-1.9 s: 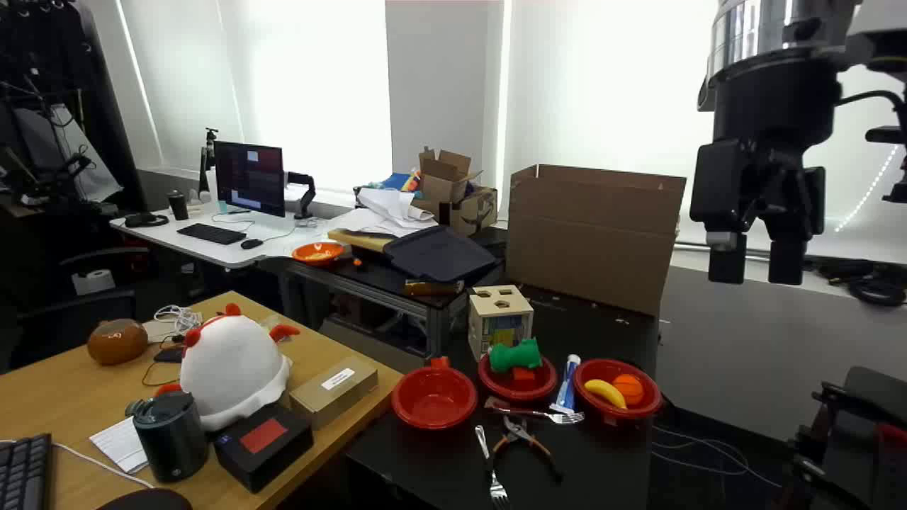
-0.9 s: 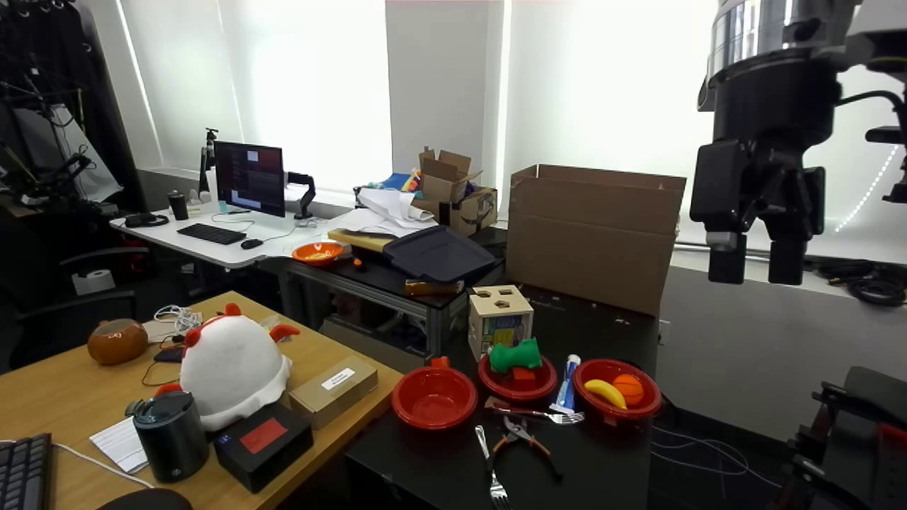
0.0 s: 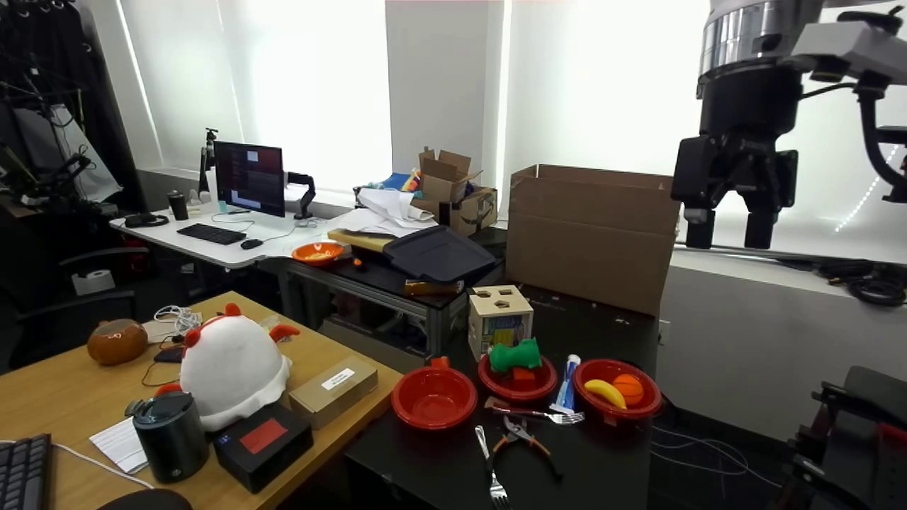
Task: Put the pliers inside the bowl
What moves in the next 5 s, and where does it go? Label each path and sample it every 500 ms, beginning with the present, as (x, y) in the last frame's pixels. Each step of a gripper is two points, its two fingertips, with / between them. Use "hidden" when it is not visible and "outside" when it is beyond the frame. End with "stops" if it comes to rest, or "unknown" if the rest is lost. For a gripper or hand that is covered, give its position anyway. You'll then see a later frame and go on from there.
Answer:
gripper: (753, 250)/(701, 249) (738, 204)/(694, 202) (712, 205)/(678, 209) (680, 230)/(650, 239) (663, 263)/(638, 278) (638, 268)/(613, 283) (636, 268)/(612, 283) (636, 268)/(612, 283) (633, 270)/(608, 285) (585, 302)/(563, 318) (549, 351)/(531, 372)

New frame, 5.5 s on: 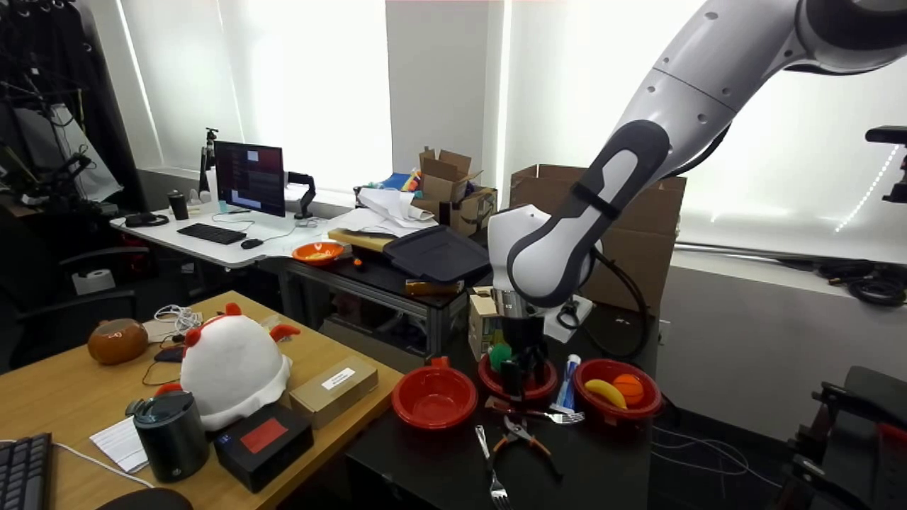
pliers with orange and black handles: (523, 443) (523, 443) (523, 443) (523, 443) (523, 443) (522, 446) (520, 450) (523, 446) (531, 437) (547, 429) (566, 418)
gripper: (540, 385)/(522, 410) (555, 410)/(532, 436) (560, 423)/(534, 451) (564, 426)/(537, 452) (565, 433)/(537, 459) (564, 449)/(541, 471) (555, 461)/(548, 468) (558, 456)/(554, 461) (562, 446)/(558, 450) (577, 440)/(574, 445) (595, 420)/(594, 426)

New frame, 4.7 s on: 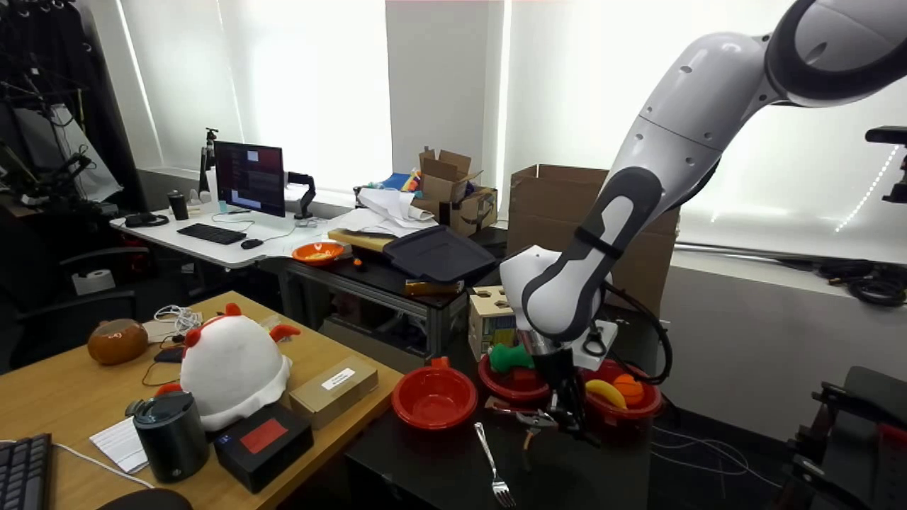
pliers with orange and black handles: (553, 426) (571, 409) (589, 385) (616, 369) (640, 369) (647, 385) (633, 379) (624, 372) stops
gripper: (583, 434)/(581, 439) (600, 412)/(599, 417) (616, 386)/(615, 390) (645, 366)/(644, 370) (674, 362)/(674, 367) (676, 381)/(675, 386) (662, 374)/(660, 379) (653, 369)/(651, 373) stops

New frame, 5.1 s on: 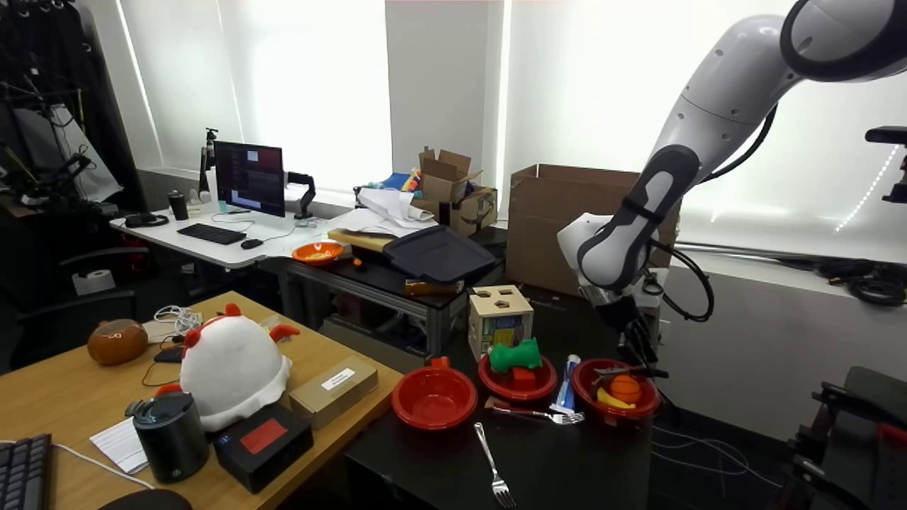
gripper: (653, 363)/(649, 376) (646, 331)/(640, 353) (631, 318)/(625, 340) (600, 290)/(597, 311) (581, 262)/(582, 282) (574, 250)/(576, 270) (572, 242)/(573, 262) (573, 241)/(573, 260) (576, 234)/(570, 248) (588, 232)/(575, 241) (596, 235)/(579, 241)

